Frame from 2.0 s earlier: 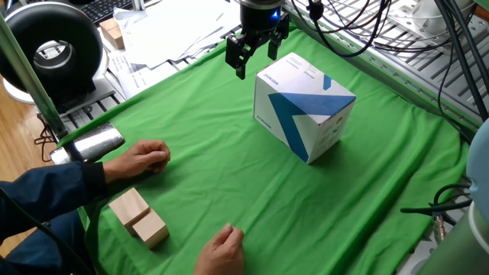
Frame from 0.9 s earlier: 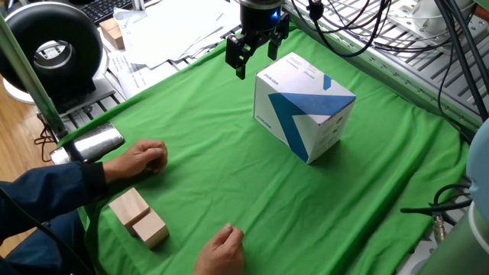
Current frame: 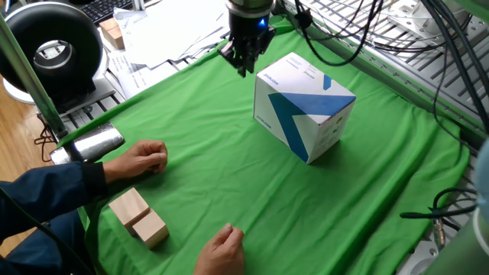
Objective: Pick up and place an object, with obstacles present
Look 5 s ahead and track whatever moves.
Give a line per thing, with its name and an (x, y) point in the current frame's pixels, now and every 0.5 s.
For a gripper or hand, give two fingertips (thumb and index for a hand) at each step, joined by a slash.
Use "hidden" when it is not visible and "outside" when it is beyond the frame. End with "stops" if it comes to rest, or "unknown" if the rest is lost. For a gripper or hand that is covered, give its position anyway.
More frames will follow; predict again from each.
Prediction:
gripper: (247, 73)/(247, 73) (256, 65)/(257, 65) (267, 65)/(268, 65) (271, 64)/(272, 64) (268, 65)/(268, 65) (272, 66)/(272, 66) (289, 55)/(289, 54) (309, 47)/(310, 47) (311, 61)/(311, 61) (314, 74)/(314, 73) (314, 79)/(314, 78)

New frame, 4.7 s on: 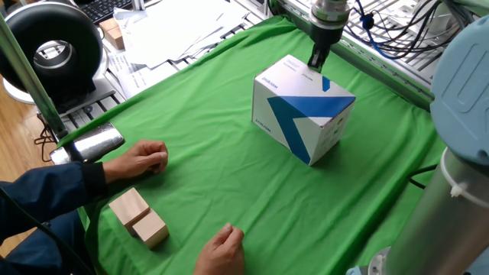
gripper: (315, 76)/(315, 76) (314, 80)/(314, 80) (318, 81)/(318, 80) (322, 81)/(322, 81) (321, 80)/(321, 80) (315, 87)/(316, 74) (310, 93)/(311, 82) (315, 100)/(315, 88) (316, 102)/(316, 91) (315, 103)/(316, 94) (316, 100)/(316, 100)

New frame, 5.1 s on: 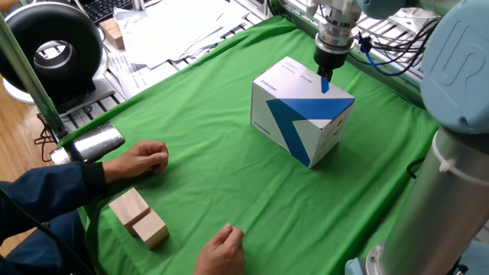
white and blue cardboard box: (302, 111) (302, 111) (302, 111) (302, 111) (302, 111) (302, 111) (302, 111) (302, 111) (296, 108) (281, 108) (272, 108)
small wooden cube: hidden hidden (338, 82) (335, 80) (328, 74) (326, 67) (307, 76) (274, 96) (236, 133) (230, 144) (230, 153)
hand on the left: (166, 156)/(165, 162) (166, 156)/(165, 162) (166, 156)/(165, 162) (166, 156)/(165, 162) (166, 156)/(165, 162) (166, 156)/(165, 162) (178, 148)/(183, 145) (199, 134)/(212, 118) (238, 126)/(248, 105) (213, 130)/(221, 112) (182, 135)/(188, 125)
hand on the right: (229, 225)/(238, 230) (229, 225)/(238, 230) (229, 225)/(238, 230) (229, 225)/(238, 230) (229, 225)/(238, 230) (229, 225)/(238, 230) (246, 212)/(263, 214) (274, 191)/(303, 189) (293, 150)/(321, 142) (285, 161)/(308, 153) (265, 198)/(279, 191)
gripper: (316, 100)/(316, 99) (320, 89)/(320, 88) (332, 82)/(332, 82) (333, 79)/(333, 79) (321, 71)/(321, 70) (325, 64)/(325, 64) (319, 62)/(319, 62) (275, 93)/(276, 92) (236, 129)/(236, 129) (225, 147)/(226, 146) (221, 154)/(229, 148)

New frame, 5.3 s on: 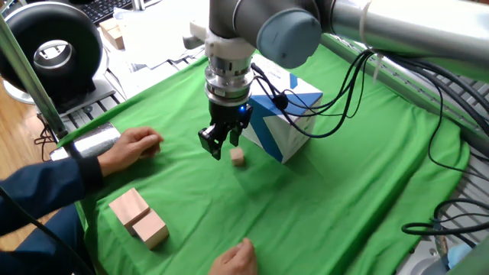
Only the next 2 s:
gripper: (217, 156)/(234, 144) (233, 144)/(234, 144) (264, 118)/(265, 118) (291, 85)/(291, 85) (292, 62)/(292, 62)

